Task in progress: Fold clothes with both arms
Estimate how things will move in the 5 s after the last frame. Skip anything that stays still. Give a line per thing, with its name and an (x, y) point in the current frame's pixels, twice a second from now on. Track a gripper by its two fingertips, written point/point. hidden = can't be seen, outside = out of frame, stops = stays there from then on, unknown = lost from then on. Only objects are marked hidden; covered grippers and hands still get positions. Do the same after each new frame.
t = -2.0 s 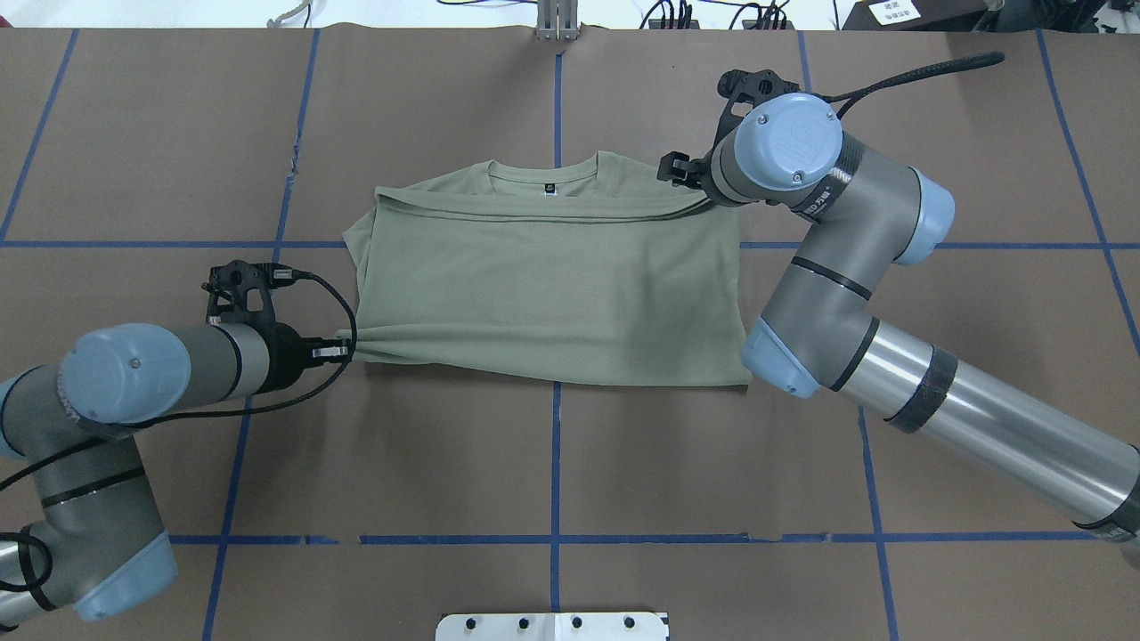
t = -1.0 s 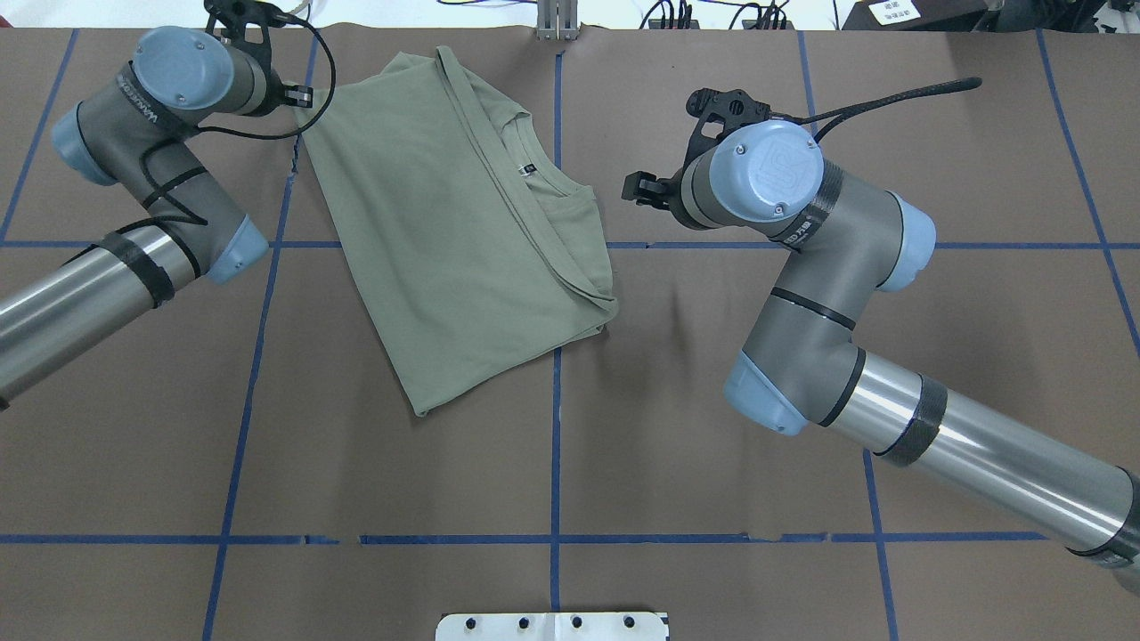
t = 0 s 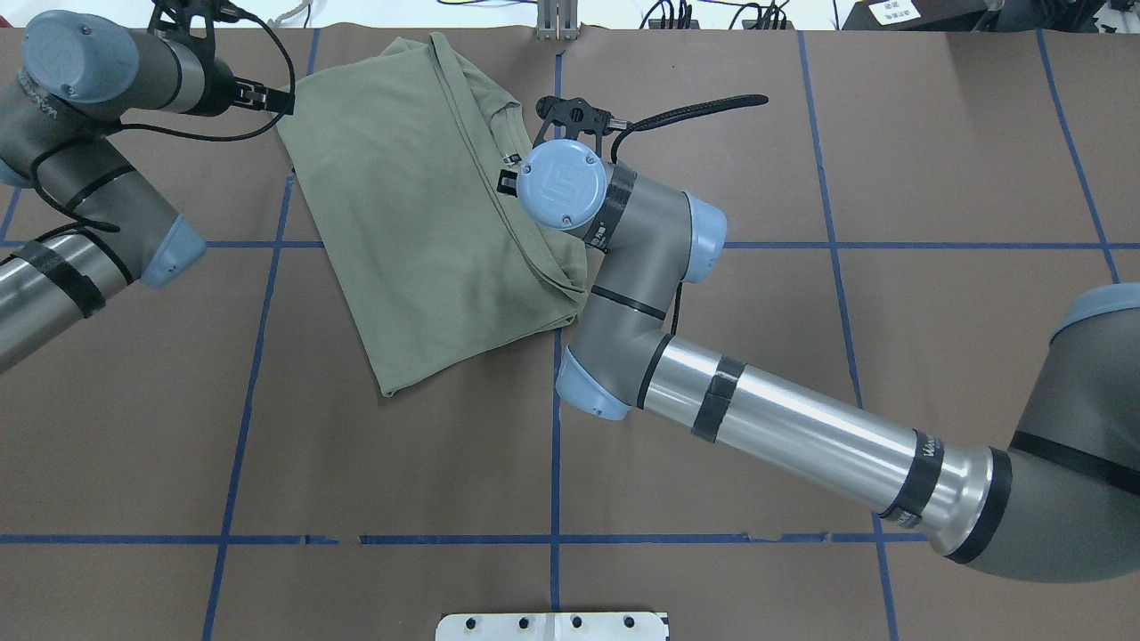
olive green T-shirt: (433, 214) (433, 214) (433, 214) (433, 214) (455, 237) (501, 276) (535, 291) stops
robot's left gripper: (232, 88)/(292, 104) (239, 98)/(298, 111) (241, 102)/(300, 115) (242, 103)/(301, 116) (248, 114)/(306, 127) (253, 122)/(309, 135) stops
robot's right gripper: (525, 191)/(583, 205) (544, 203)/(589, 211) (554, 207)/(584, 213) (557, 205)/(558, 205) (573, 260)/(573, 260) (653, 323)/(653, 324) (680, 332)/(692, 333) (626, 328)/(689, 325) (603, 386)/(667, 361) (610, 403)/(663, 379) (636, 391)/(639, 389)

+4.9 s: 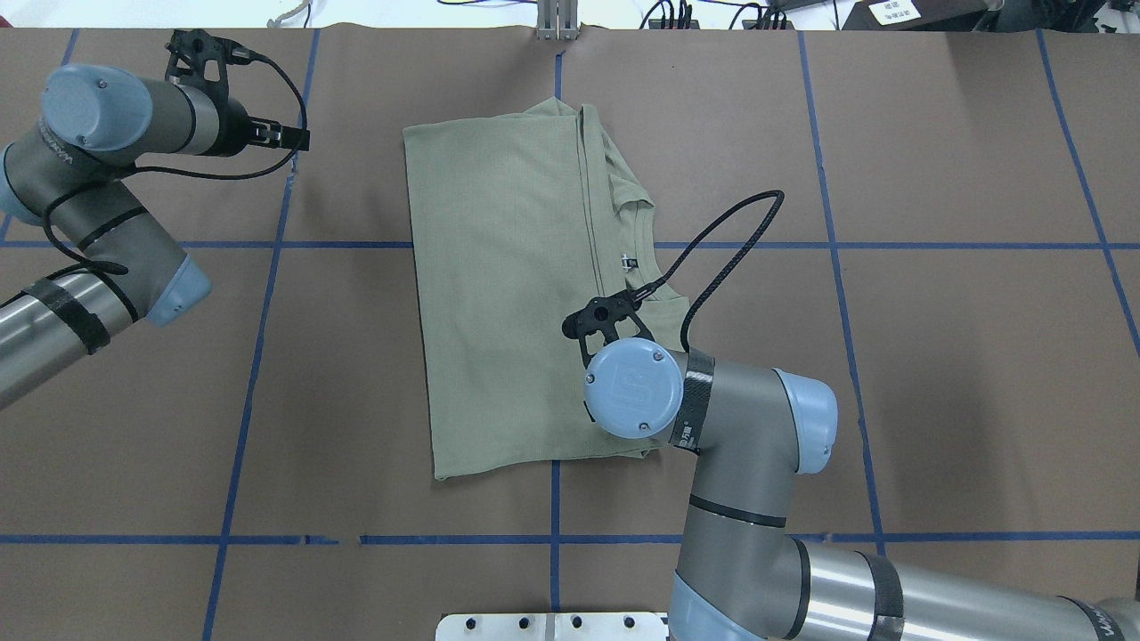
robot's left gripper: (252, 128)/(309, 140) (256, 132)/(313, 145) (259, 136)/(315, 148) (260, 137)/(316, 149) (260, 139)/(316, 151) (262, 142)/(317, 152) (263, 145)/(318, 156) (264, 147)/(319, 157) (267, 149)/(322, 159) (284, 144)/(339, 152) (325, 223)/(382, 216)
robot's right gripper: (632, 392)/(641, 388) (659, 378)/(660, 378) (693, 391)/(699, 389) (651, 374)/(698, 366) (583, 270)/(648, 260) (583, 233)/(643, 217) (597, 237)/(655, 219) (611, 232)/(668, 214) (693, 206)/(750, 186) (674, 190)/(736, 173) (651, 237)/(717, 236)

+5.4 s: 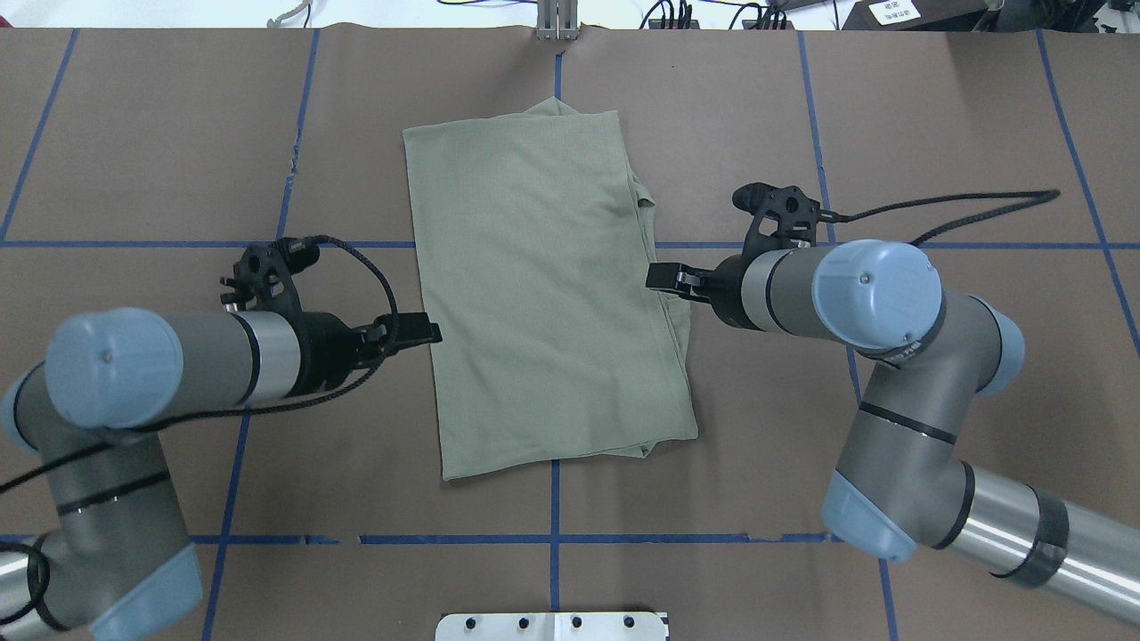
robot's left gripper: (382, 355)/(439, 333) (424, 454)/(474, 422) (437, 465)/(480, 438) (446, 472)/(490, 446) (463, 465)/(489, 449) (478, 458)/(481, 456) stops
robot's right gripper: (653, 283)/(715, 299) (647, 315)/(703, 342) (645, 319)/(701, 345) (645, 318)/(701, 345) (645, 319)/(700, 345) (638, 332)/(693, 360) (623, 395)/(671, 427) (618, 416)/(665, 446) (627, 399)/(673, 428) (629, 398)/(681, 428) (616, 394)/(668, 423)

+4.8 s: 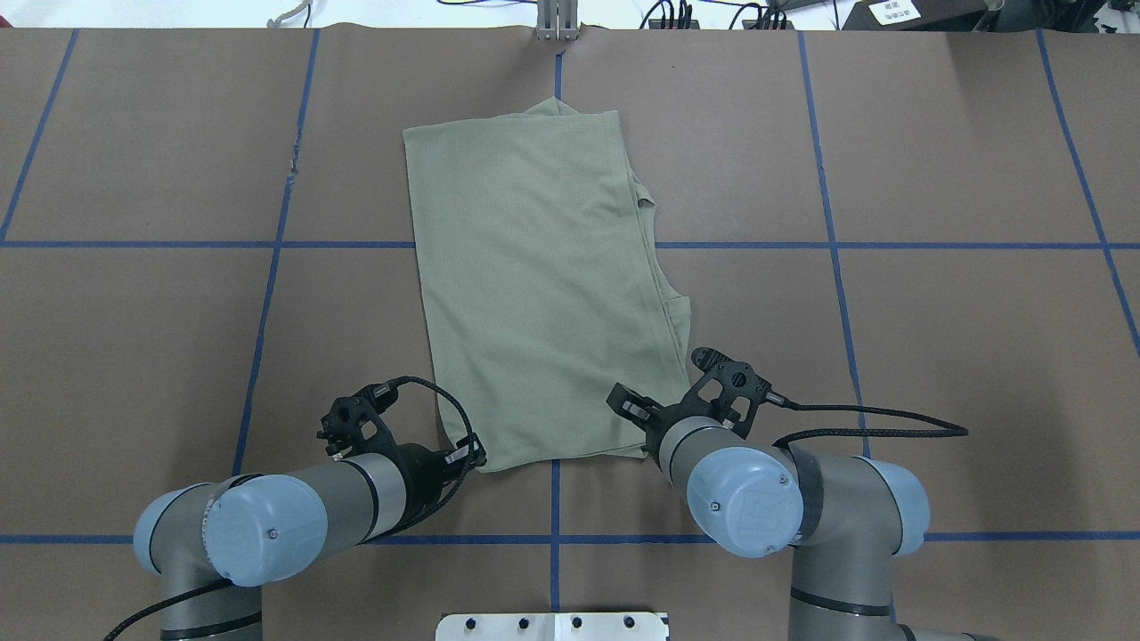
olive green T-shirt: (543, 292) (543, 292) (543, 292) (543, 292) (546, 298) (552, 329) (550, 336) (546, 313) (543, 306) (541, 298) (541, 296)
robot's left gripper: (481, 456)/(483, 455) (481, 457)/(484, 455) (481, 457)/(483, 455) (482, 457)/(485, 455) (484, 453)/(487, 451) (465, 454)/(468, 452) (461, 401)/(465, 400) (454, 309)/(458, 308) (444, 262)/(447, 262) (448, 239)/(451, 238) (445, 232)/(448, 232)
robot's right gripper: (625, 397)/(677, 427) (610, 391)/(661, 420) (610, 390)/(653, 415) (633, 398)/(636, 400) (638, 403)/(641, 405) (644, 441)/(647, 444) (634, 411)/(638, 413) (611, 327)/(614, 329) (596, 278)/(599, 280) (610, 250)/(613, 251) (610, 244)/(614, 247)

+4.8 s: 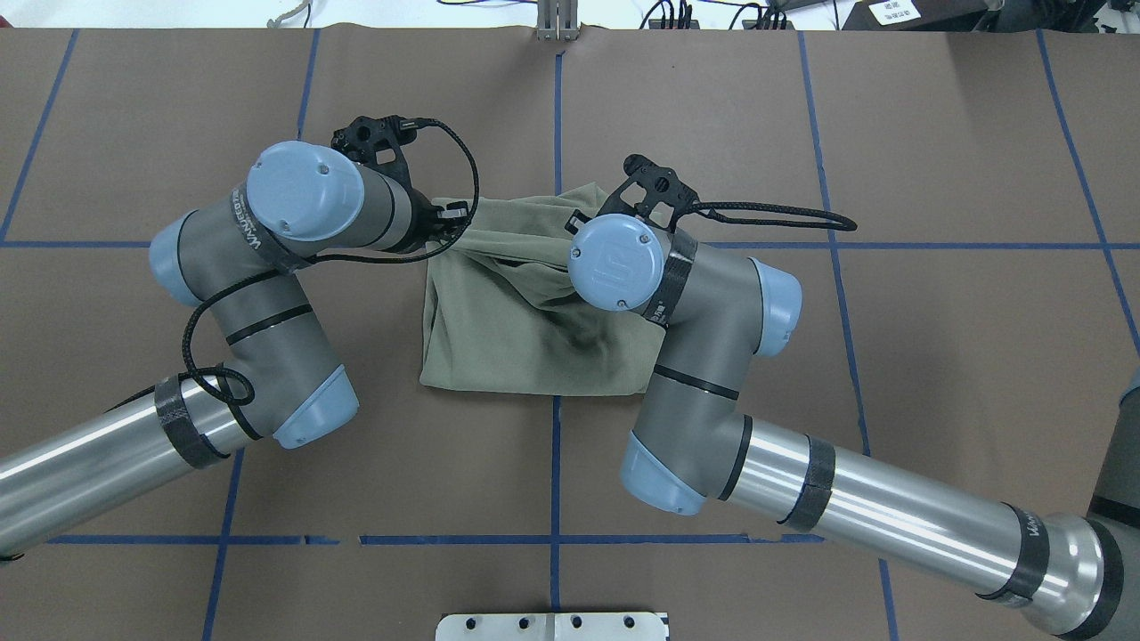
robot's left gripper: (445, 233)/(449, 232) (435, 233)/(456, 230) (392, 212)/(456, 212) (386, 211)/(450, 212) (385, 213)/(448, 214) (382, 216)/(445, 216) (380, 217)/(443, 217) (383, 224)/(446, 225) (405, 230)/(461, 223) (429, 223)/(465, 216) (444, 226)/(464, 222)
robot's right gripper: (612, 244)/(614, 246) (589, 230)/(615, 244) (555, 235)/(618, 254) (565, 256)/(627, 267) (583, 260)/(611, 266) (613, 231)/(614, 231) (629, 200)/(630, 200) (610, 181)/(633, 185) (596, 168)/(660, 175) (606, 174)/(671, 181) (615, 178)/(679, 185)

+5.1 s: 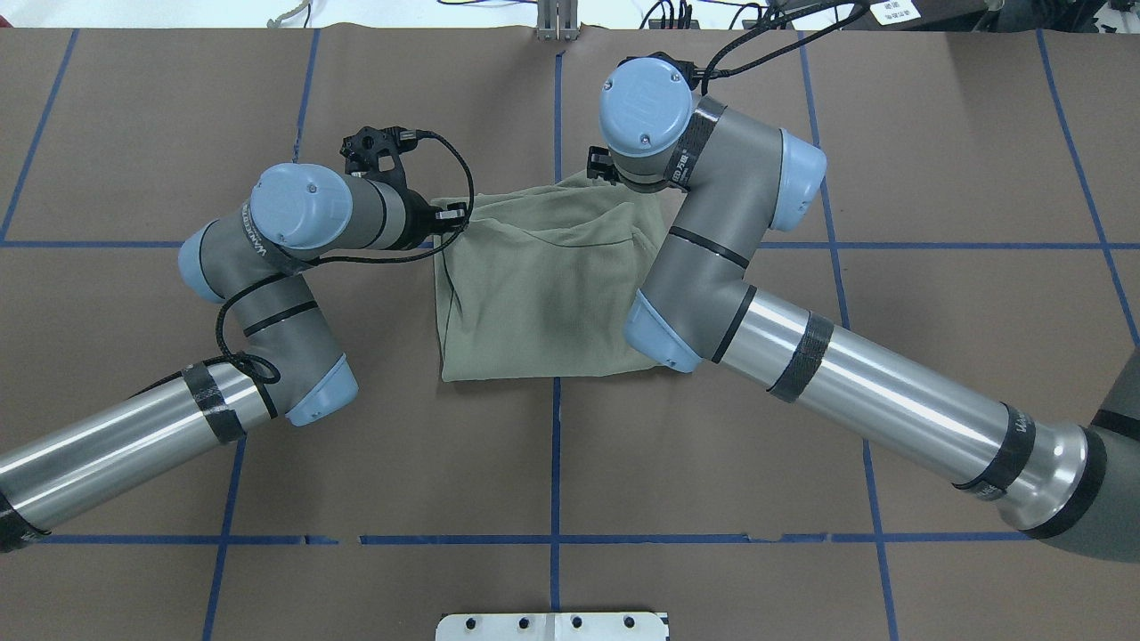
robot's left gripper: (445, 227)/(464, 224) (453, 228)/(455, 228) (432, 195)/(433, 195) (433, 183)/(436, 183) (362, 189)/(413, 194) (177, 176)/(245, 200) outside outside outside stops
robot's right gripper: (616, 179)/(680, 186) (616, 180)/(680, 187) (614, 182)/(678, 188) (613, 184)/(677, 191) (656, 174)/(725, 172) (817, 165)/(890, 149) (1038, 212)/(1107, 188) outside outside outside outside

